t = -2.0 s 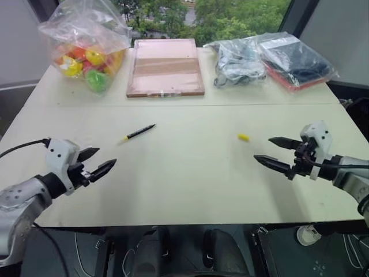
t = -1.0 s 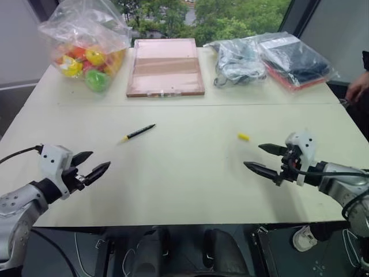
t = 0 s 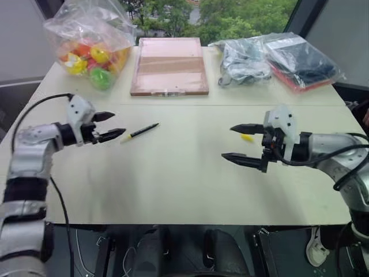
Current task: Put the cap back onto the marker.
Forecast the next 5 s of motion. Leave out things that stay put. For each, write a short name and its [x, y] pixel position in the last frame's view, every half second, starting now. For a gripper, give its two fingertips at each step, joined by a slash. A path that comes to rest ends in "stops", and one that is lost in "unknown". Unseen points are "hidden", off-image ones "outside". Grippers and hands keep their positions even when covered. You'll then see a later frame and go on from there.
black marker: [141, 132] [141, 132] [141, 132] [141, 132] [144, 123] [150, 114] [157, 128] [158, 131] [158, 132] [154, 130] [166, 126]
yellow marker cap: [247, 138] [247, 138] [247, 138] [247, 138] [247, 138] [246, 138] [244, 137] [242, 138] [241, 140] [241, 136] [227, 133]
left gripper: [115, 114]/[126, 129] [140, 119]/[149, 132] [145, 124]/[153, 136] [148, 126]/[153, 134] [154, 119]/[155, 122] [161, 110]/[163, 113] [168, 125]/[169, 129] [168, 128]/[169, 133] [167, 128]/[169, 133] [164, 127]/[165, 131] [176, 125]/[176, 130]
right gripper: [229, 129]/[221, 155] [225, 130]/[213, 155] [227, 128]/[214, 152] [227, 128]/[213, 152] [242, 125]/[226, 146] [260, 121]/[242, 137] [250, 129]/[236, 144] [245, 133]/[235, 144] [241, 137]/[236, 143] [239, 134]/[238, 139] [225, 130]/[223, 136]

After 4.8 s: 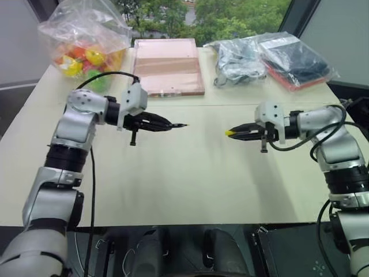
black marker: [161, 125] [172, 128] [176, 129] [176, 129] [176, 129] [174, 129] [174, 129] [178, 132] [182, 134] [181, 132] [180, 129]
yellow marker cap: [232, 133] [219, 133] [212, 132] [210, 132] [210, 132] [211, 132] [211, 132] [209, 133] [208, 135] [205, 132] [204, 130]
left gripper: [172, 124]/[171, 129] [183, 127]/[182, 132] [187, 128]/[187, 133] [187, 128]/[187, 133] [187, 128]/[186, 133] [185, 127]/[184, 132] [185, 128]/[184, 133] [188, 130]/[187, 135] [190, 133]/[190, 137] [190, 130]/[190, 135] [190, 127]/[190, 132]
right gripper: [229, 130]/[228, 136] [217, 130]/[216, 136] [210, 129]/[209, 136] [208, 128]/[208, 135] [208, 128]/[207, 135] [208, 129]/[208, 136] [208, 129]/[208, 136] [207, 129]/[206, 136] [205, 131]/[205, 138] [203, 129]/[202, 135] [202, 126]/[200, 133]

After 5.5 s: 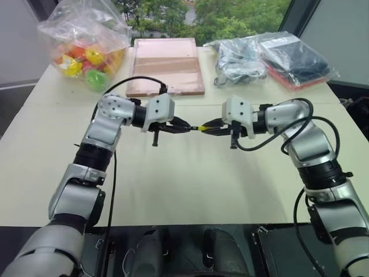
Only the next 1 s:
black marker: [181, 128] [178, 129] [141, 122]
yellow marker cap: [205, 128] [201, 129] [155, 110]
left gripper: [190, 126]/[190, 130] [187, 126]/[187, 131] [146, 118]/[148, 121]
right gripper: [202, 125]/[201, 132] [211, 119]/[209, 138] [256, 92]/[239, 107]

